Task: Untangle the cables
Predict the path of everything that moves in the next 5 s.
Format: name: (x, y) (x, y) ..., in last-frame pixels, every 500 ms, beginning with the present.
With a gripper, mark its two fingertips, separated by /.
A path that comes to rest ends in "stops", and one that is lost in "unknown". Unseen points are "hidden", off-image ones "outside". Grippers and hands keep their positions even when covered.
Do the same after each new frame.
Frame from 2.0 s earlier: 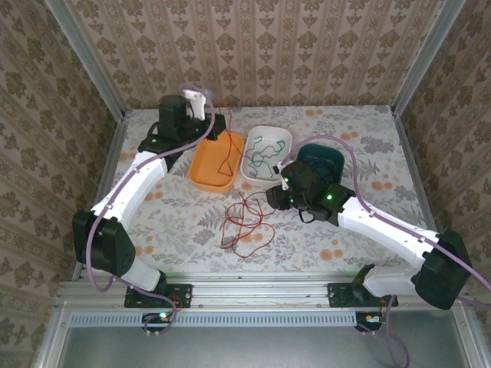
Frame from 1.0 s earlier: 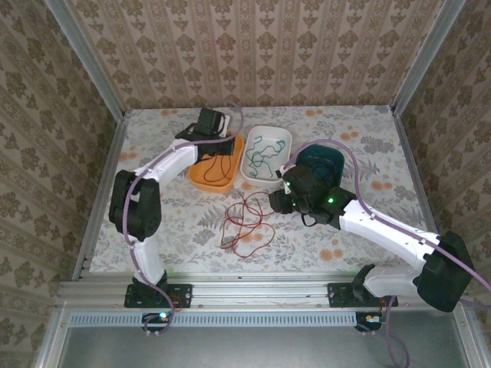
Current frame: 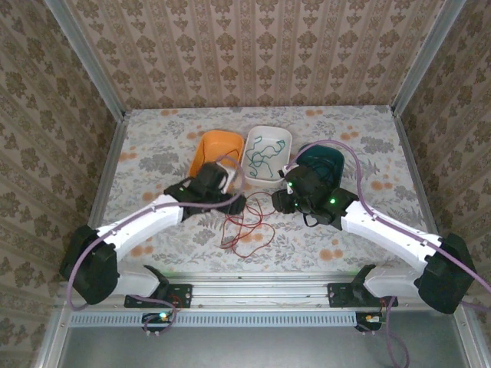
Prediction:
red cable: (239, 219) (239, 219) (246, 205) (247, 186) (234, 162) (224, 160) (217, 159) stops
red cable: (254, 228) (254, 228) (262, 231) stops
red cable: (242, 225) (242, 225) (249, 230) stops
robot's left gripper: (222, 192)/(243, 200) (233, 211)/(236, 212) (253, 179)/(253, 179) (229, 143)/(230, 144) (194, 105)/(195, 105) (179, 82)/(180, 82) (204, 128)/(205, 128) (211, 139)/(226, 138) (207, 146)/(230, 146) (255, 198)/(271, 208) (257, 218)/(265, 224)
robot's right gripper: (275, 196)/(286, 193) (274, 198)/(285, 195) (260, 218)/(269, 214) (266, 225)/(275, 221) (268, 218)/(277, 214) (271, 207)/(280, 203) (273, 208)/(282, 205) (273, 206)/(283, 203) (273, 206)/(283, 203) (278, 211)/(288, 208) (288, 205)/(298, 203)

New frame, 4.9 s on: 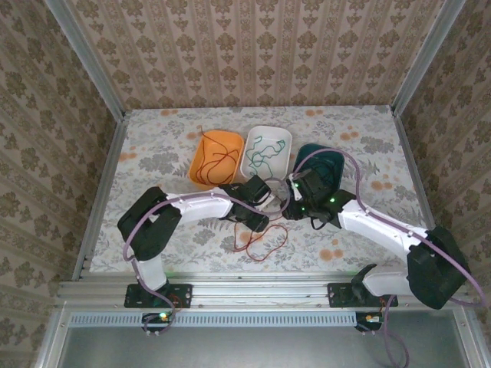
red cable: (265, 230) (267, 230) (267, 230) (267, 230) (262, 199) (255, 165) (252, 173) (256, 186) (259, 177) (263, 172) (264, 172)
red cable: (252, 232) (251, 234) (251, 234) (251, 234) (244, 228) (233, 217) (230, 213) (234, 225) (238, 220) (242, 217) (241, 208)
robot's left gripper: (256, 218)/(265, 224) (256, 220)/(264, 227) (249, 220)/(257, 227) (251, 225)/(254, 229) (254, 217)/(254, 217) (238, 158)/(238, 158) (235, 154)/(235, 154) (240, 183)/(240, 183) (246, 164)/(246, 164) (252, 167)/(252, 167) (255, 166)/(256, 166)
robot's right gripper: (285, 207)/(295, 204) (291, 204)/(302, 203) (292, 206)/(302, 204) (292, 207)/(302, 205) (294, 204)/(304, 203) (296, 202)/(306, 201) (295, 200)/(305, 199) (296, 201)/(306, 200) (293, 201)/(303, 200) (252, 218)/(259, 212) (240, 209)/(247, 203)

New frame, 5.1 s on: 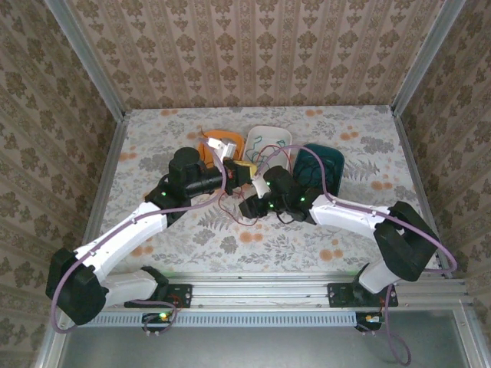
red cable: (264, 172) (258, 150) (229, 147) (219, 157) stops
red cable: (240, 205) (242, 205) (242, 205) (242, 205) (242, 205) (242, 205) (243, 204) (248, 203) (247, 188) (224, 141) (220, 157)
robot's left gripper: (256, 166)/(256, 166) (247, 146)/(247, 146) (217, 130)/(217, 130) (216, 145)/(217, 145) (218, 153)/(224, 152) (224, 153)/(246, 159) (251, 210)/(271, 223) (262, 214)/(262, 214) (267, 187)/(267, 188) (220, 124)/(220, 124) (223, 157)/(224, 157)
robot's right gripper: (240, 206)/(247, 200) (251, 221)/(259, 217) (262, 211)/(270, 205) (275, 210)/(284, 205) (278, 211)/(288, 206) (278, 213)/(287, 208) (284, 209)/(294, 205) (290, 205)/(301, 201) (295, 201)/(306, 198) stops

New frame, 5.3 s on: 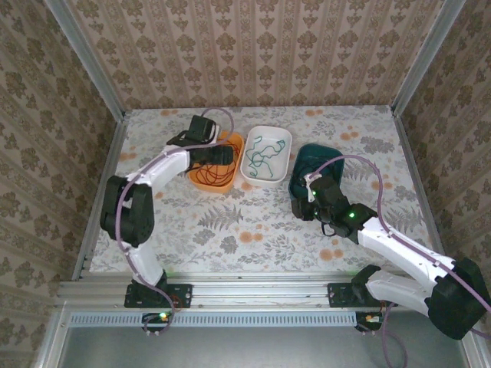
robot's left gripper: (211, 153)/(230, 154) (187, 126)/(203, 120) (194, 129)/(202, 122) (196, 138)/(203, 131) (198, 136)/(203, 132) (208, 125)/(209, 125) (225, 147)/(227, 146) (217, 161)/(229, 159) (211, 142)/(232, 140) (136, 179)/(164, 167) (126, 195)/(153, 186)
robot's right gripper: (295, 202)/(305, 199) (293, 203)/(303, 201) (292, 204)/(303, 201) (293, 205)/(303, 202) (293, 205)/(303, 203) (293, 205)/(303, 203) (294, 205)/(304, 203) (294, 203)/(304, 201) (298, 200)/(309, 198) (324, 183)/(340, 183) (328, 171)/(356, 171)

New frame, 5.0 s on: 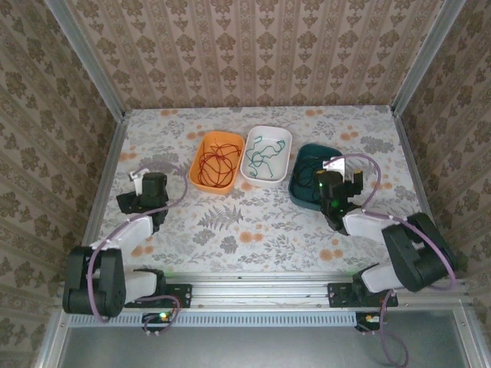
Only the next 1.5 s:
robot's left gripper: (125, 194)/(152, 185) (121, 187)/(147, 175) (137, 176)/(164, 171) (143, 176)/(170, 172)
robot's right gripper: (327, 171)/(356, 172) (338, 166)/(366, 169) (332, 167)/(360, 168) (332, 167)/(359, 168)

